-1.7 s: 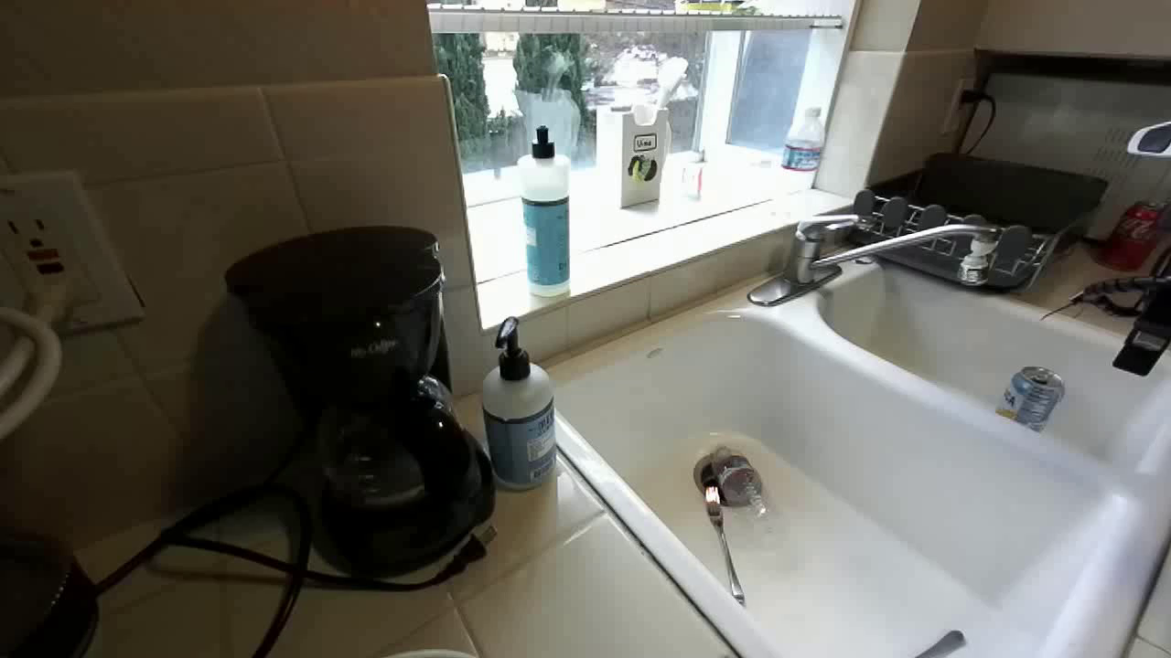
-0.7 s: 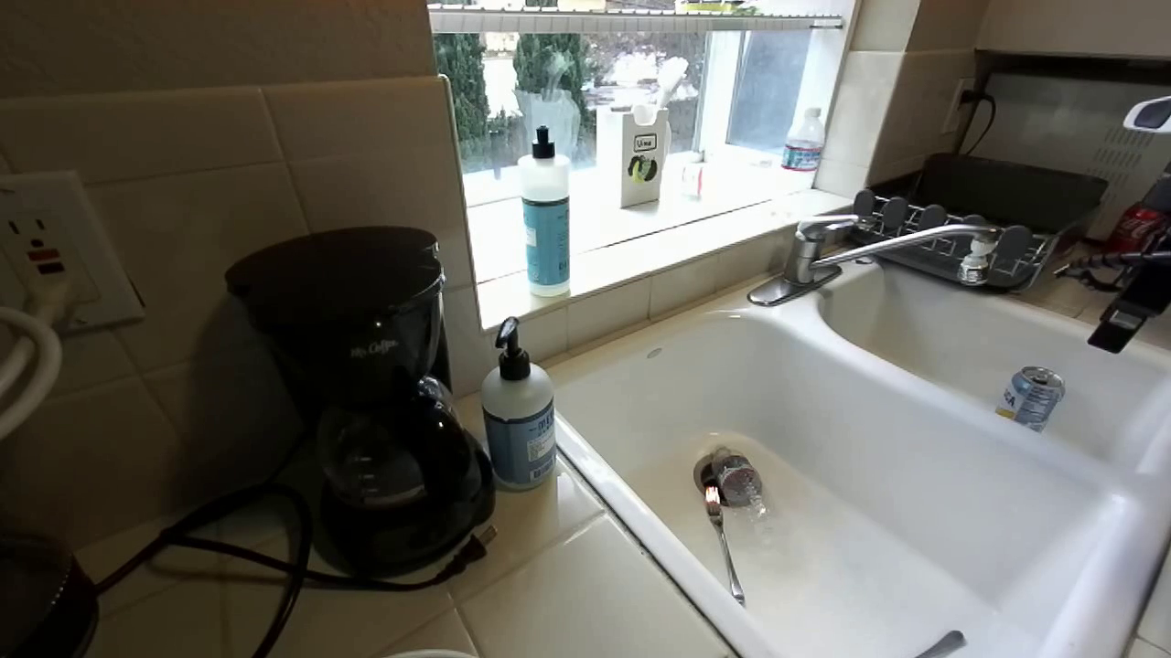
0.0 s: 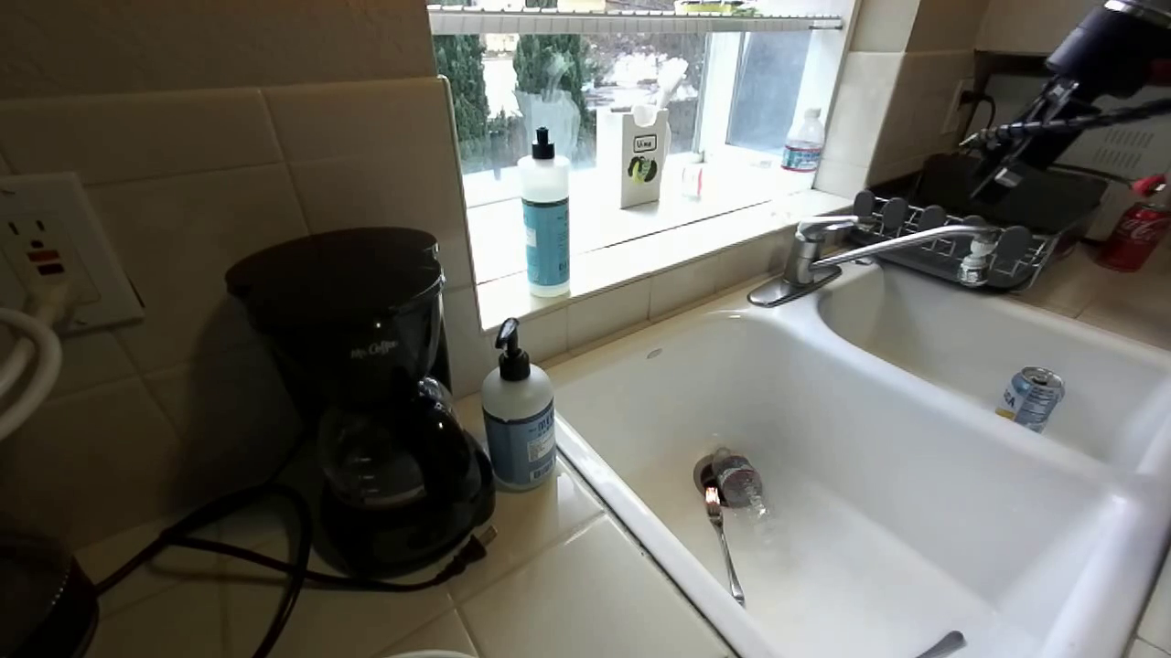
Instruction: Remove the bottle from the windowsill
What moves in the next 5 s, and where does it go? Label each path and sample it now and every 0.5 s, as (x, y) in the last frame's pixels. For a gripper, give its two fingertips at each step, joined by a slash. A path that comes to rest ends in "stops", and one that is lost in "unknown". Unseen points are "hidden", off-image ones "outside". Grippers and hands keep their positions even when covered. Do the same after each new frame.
black robot gripper: (975, 194)/(992, 199) (915, 180)/(930, 186) (898, 171)/(911, 178) (766, 142)/(778, 154) (633, 113)/(643, 130) (616, 111)/(624, 119) (576, 128)/(602, 122) (554, 138)/(581, 133) (532, 148)/(560, 143) (520, 150)/(549, 142) (521, 148)/(550, 141)

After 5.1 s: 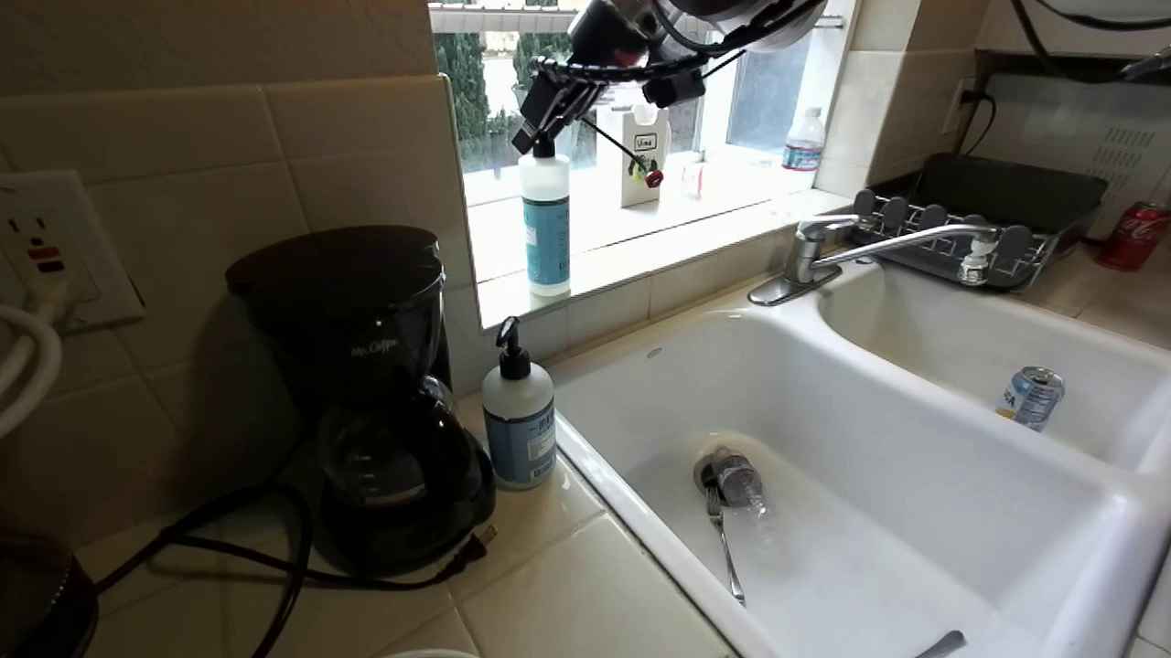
tall white soap bottle with teal label: (545, 219) (545, 219) (545, 219) (547, 218) (549, 218) (552, 211) (580, 212) (637, 254) (707, 313) (746, 335) (708, 337)
black robot gripper: (520, 148)/(549, 141) (525, 148)/(553, 141) (527, 144)/(553, 141) (534, 148)/(553, 144) (542, 152)/(554, 148) (546, 145)/(558, 142) (571, 139)/(584, 138) (625, 175)/(638, 175) (700, 239)/(713, 239) (753, 264)/(765, 273) (729, 256)/(743, 267)

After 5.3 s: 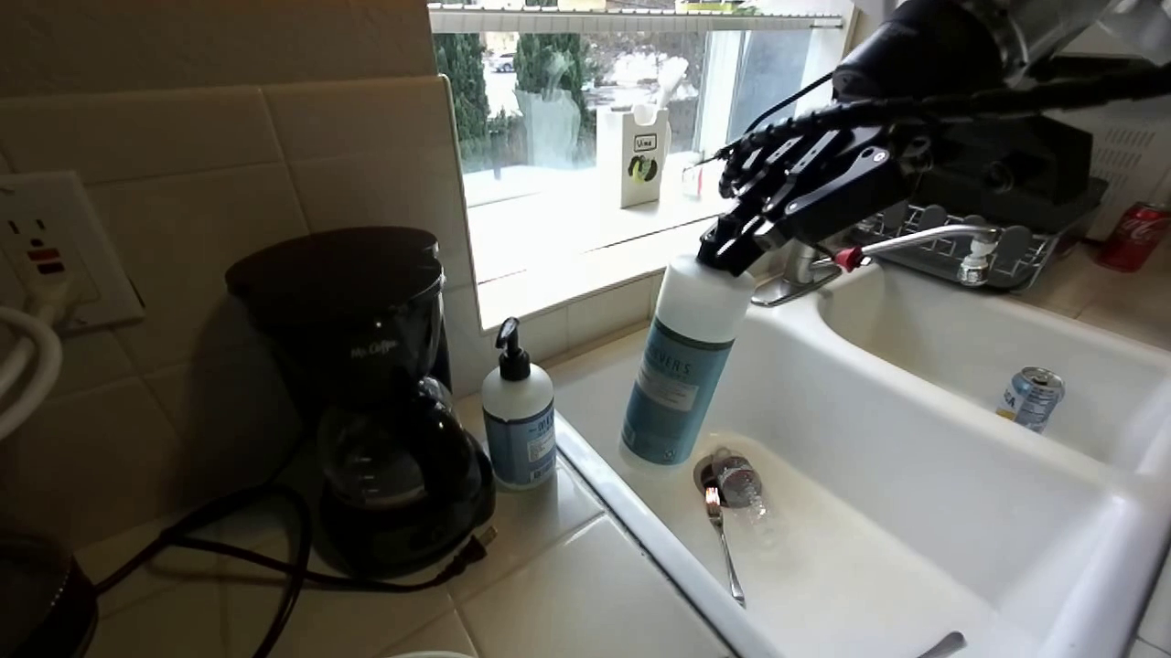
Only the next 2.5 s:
tall white soap bottle with teal label: (684, 353) (655, 375) (636, 393) (607, 433) (592, 462) (589, 477)
black robot gripper: (706, 256)/(723, 267) (658, 287)/(675, 293) (633, 303)/(651, 309) (599, 348)/(619, 353) (576, 372)/(604, 388) (567, 375)/(602, 404)

